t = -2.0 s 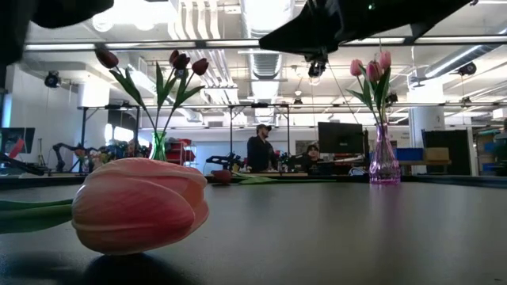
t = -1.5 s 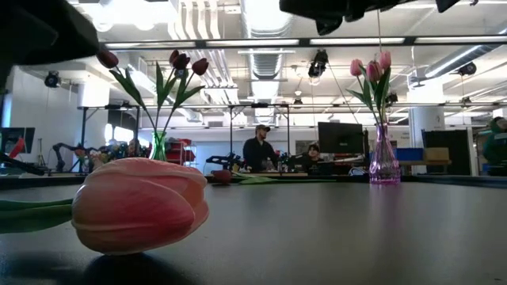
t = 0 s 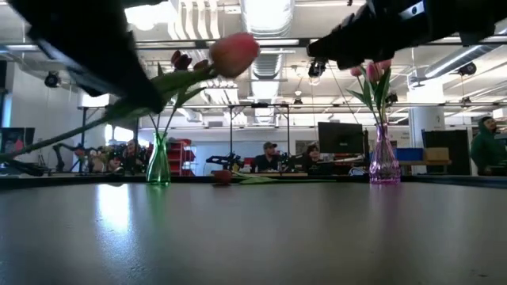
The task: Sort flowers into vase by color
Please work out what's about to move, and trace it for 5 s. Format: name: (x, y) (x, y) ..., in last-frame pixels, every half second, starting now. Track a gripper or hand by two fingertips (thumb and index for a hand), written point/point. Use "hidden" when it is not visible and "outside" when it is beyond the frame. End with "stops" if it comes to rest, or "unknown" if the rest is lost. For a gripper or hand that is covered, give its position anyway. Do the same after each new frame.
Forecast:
pink tulip: (166, 87) (207, 74) (247, 60) (280, 50) (283, 51) (307, 39) (331, 39) (345, 38) (359, 35) (372, 30) (386, 26)
left gripper: (158, 112)/(164, 105) (205, 74)/(208, 68) (252, 36)/(252, 32) (290, 6)/(287, 4) (295, 17)/(291, 14) (288, 34)/(285, 42) (279, 47)/(275, 58) (258, 62)/(254, 72) (249, 67)/(245, 77) (243, 70)/(239, 79) (237, 72)/(233, 82)
right gripper: (307, 48)/(309, 55) (299, 31)/(301, 36) (290, 14)/(294, 17) (284, 0)/(288, 2) (287, 0)/(291, 1) outside outside outside outside outside outside

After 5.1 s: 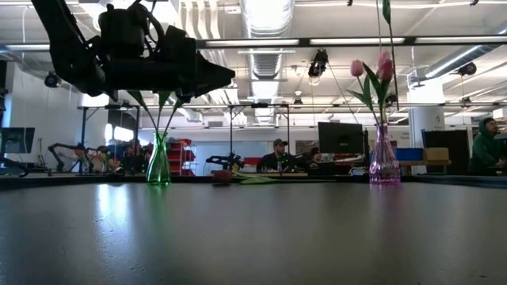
pink tulip: (389, 25) (407, 26) (396, 31) (392, 42) (387, 51) (374, 79) (377, 95) (377, 99) stops
right gripper: outside outside (394, 2)/(399, 3) (390, 10)/(396, 13) (385, 19)/(391, 22) (370, 49)/(376, 52) (372, 66)/(379, 68) (369, 63)/(387, 66) (369, 58)/(391, 64) (380, 56)/(398, 57) (385, 49)/(394, 49)

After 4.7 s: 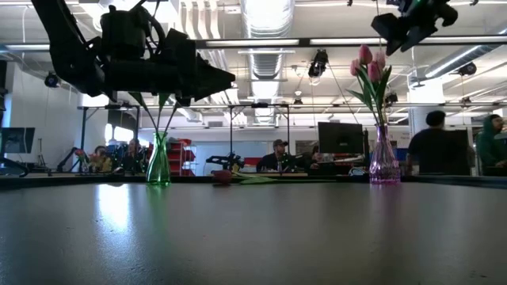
dark red tulip: (257, 179) (257, 179) (257, 179) (257, 179) (257, 179) (257, 179) (257, 179) (257, 179) (255, 173) (246, 140) (239, 118)
left gripper: (235, 77)/(231, 86) (228, 80)/(224, 89) (221, 85)/(218, 93) (214, 89)/(212, 95) (202, 91)/(201, 97) (196, 94)/(196, 99) (196, 96)/(196, 101) (196, 97)/(196, 103) (193, 94)/(193, 100) (184, 81)/(183, 87) (181, 78)/(181, 84)
right gripper: (387, 55)/(402, 51) (380, 45)/(386, 46) (332, 55)/(337, 57) (278, 71)/(281, 74) (241, 102)/(244, 105) (230, 140)/(234, 142) (232, 170)/(237, 171) (237, 181)/(242, 180) (234, 172)/(239, 172) (223, 132)/(227, 134) (216, 102)/(219, 105)
human hand: outside outside outside outside outside outside outside (343, 18)/(355, 67) (356, 16)/(369, 52) outside outside

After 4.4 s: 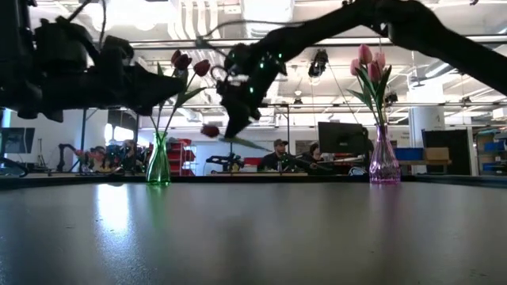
dark red tulip: (247, 144) (240, 122) (232, 97) (216, 64) (194, 46) (170, 43) (162, 49) (165, 49) (166, 58) (166, 66) (164, 89)
left gripper: (185, 82)/(184, 87) (182, 79)/(181, 84) (177, 78)/(177, 83) (169, 82)/(169, 87) (157, 87)/(157, 92) (152, 95)/(151, 100) (146, 99)/(146, 105) stops
right gripper: (224, 138)/(228, 139) (217, 108)/(221, 110) (211, 75)/(214, 78) (205, 33)/(208, 36) (192, 13)/(195, 16) (173, 3)/(176, 6) (164, 14)/(167, 16) (165, 16)/(168, 18) (165, 23)/(168, 25) (165, 30)/(169, 32) (164, 61)/(168, 63)

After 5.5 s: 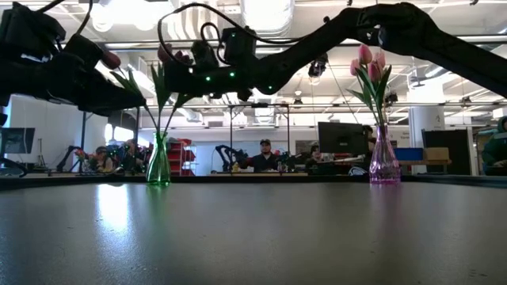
left gripper: (146, 99)/(145, 105) (147, 98)/(146, 104) (147, 93)/(146, 99) (146, 87)/(146, 92) (143, 86)/(143, 91) (141, 84)/(141, 89) (139, 83)/(139, 88) (139, 85)/(139, 89) stops
right gripper: (160, 72)/(170, 74) (155, 49)/(174, 65) (179, 65)/(182, 89) (247, 86)/(251, 90) (293, 88)/(296, 92) (339, 89)/(341, 93) (384, 91)/(387, 94) stops

